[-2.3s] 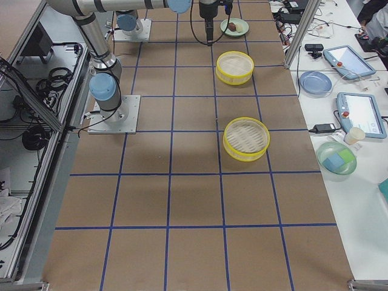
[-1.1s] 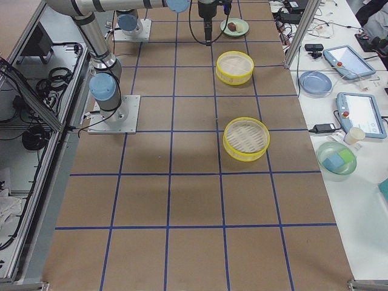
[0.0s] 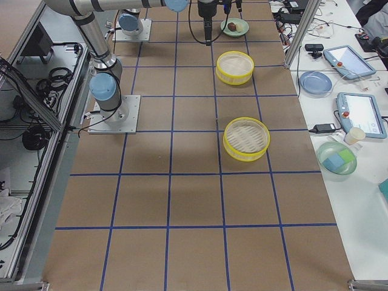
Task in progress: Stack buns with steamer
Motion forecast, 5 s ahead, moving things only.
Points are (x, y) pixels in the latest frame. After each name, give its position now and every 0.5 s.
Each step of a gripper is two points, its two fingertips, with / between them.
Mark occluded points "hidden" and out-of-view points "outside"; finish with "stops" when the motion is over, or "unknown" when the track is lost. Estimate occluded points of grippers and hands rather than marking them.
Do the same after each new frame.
white bun: (239, 27) (239, 27) (239, 27) (239, 27) (239, 27) (245, 30) (251, 33) (243, 47) (232, 59) (226, 61) (226, 61)
robot's left gripper: (240, 6)/(240, 14) (240, 17)/(241, 24) (240, 23)/(243, 29) (235, 27)/(239, 32) (238, 28)/(239, 29) (244, 24)/(245, 24) (249, 35)/(251, 35) (244, 49)/(246, 49) (236, 54)/(246, 51) (242, 37)/(255, 32) (245, 17)/(252, 17)
robot's right gripper: (208, 34)/(209, 46) (209, 34)/(209, 46) (209, 34)/(209, 46) (209, 35)/(209, 47) (209, 35)/(209, 47) (210, 34)/(209, 46) (210, 35)/(209, 47) (210, 36)/(209, 48) (210, 36)/(209, 48) (215, 40)/(213, 53) (231, 72)/(230, 87)

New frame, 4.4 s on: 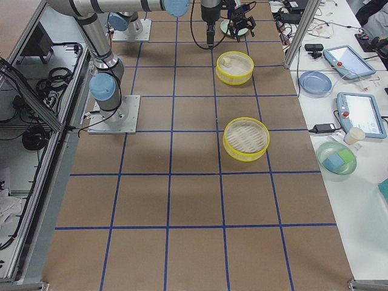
brown bun: (232, 27) (232, 27) (232, 27) (232, 27) (232, 26) (232, 20) (233, 13) (234, 6) stops
yellow steamer basket: (246, 139) (246, 139) (246, 139) (246, 139) (246, 139) (246, 139) (245, 139) (244, 139) (247, 131) (249, 123) (247, 101)
robot's left gripper: (240, 42)/(253, 37) (246, 21)/(255, 19) (238, 13)/(242, 17) (232, 19)/(234, 25) (228, 26)/(231, 32) (230, 28)/(232, 31) (232, 22)/(233, 23) (232, 9)/(234, 10) stops
robot's right gripper: (213, 37)/(212, 50) (225, 62)/(225, 76) (244, 105)/(242, 122) (248, 130)/(247, 147) (247, 139)/(248, 156) (246, 146)/(248, 161) (247, 152)/(248, 161) (247, 156)/(247, 158) (248, 155)/(249, 156) (252, 145)/(252, 147) (253, 118)/(253, 120)

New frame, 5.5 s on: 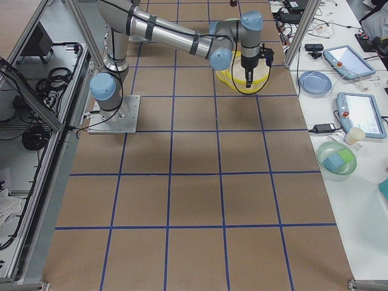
yellow steamer basket: (243, 73) (240, 65) (236, 58) (235, 57) (236, 58) stops
robot's right gripper: (248, 85)/(248, 87) (239, 68)/(239, 69) (233, 64)/(233, 65) (233, 67)/(232, 68) (234, 68)/(233, 69) stops

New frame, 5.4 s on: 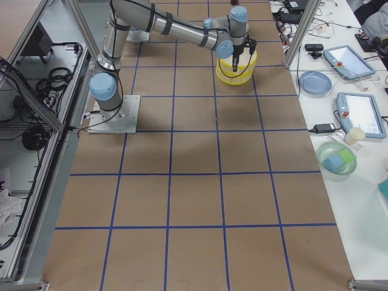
brown bun: (235, 2) (235, 2) (235, 2) (235, 2) hidden hidden (238, 44) (236, 46) (231, 51) (227, 54) (227, 54)
robot's left gripper: (233, 6)/(233, 6) (232, 6)/(233, 7) (233, 6)/(233, 7) (235, 5)/(236, 5) (241, 13)/(242, 13) (241, 28)/(243, 27) (239, 42)/(241, 42) (235, 49)/(239, 48) (231, 46)/(244, 44) (233, 42)/(245, 39) (238, 20)/(246, 21)
robot's right gripper: (235, 70)/(235, 71) (235, 71)/(235, 72) (235, 70)/(235, 72) (237, 62)/(236, 69) (225, 42)/(223, 54) (210, 28)/(211, 40) stops

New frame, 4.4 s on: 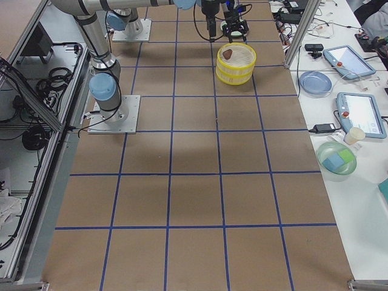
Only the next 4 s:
robot's left gripper: (232, 44)/(245, 42) (238, 26)/(247, 26) (229, 4)/(233, 9) outside outside outside stops

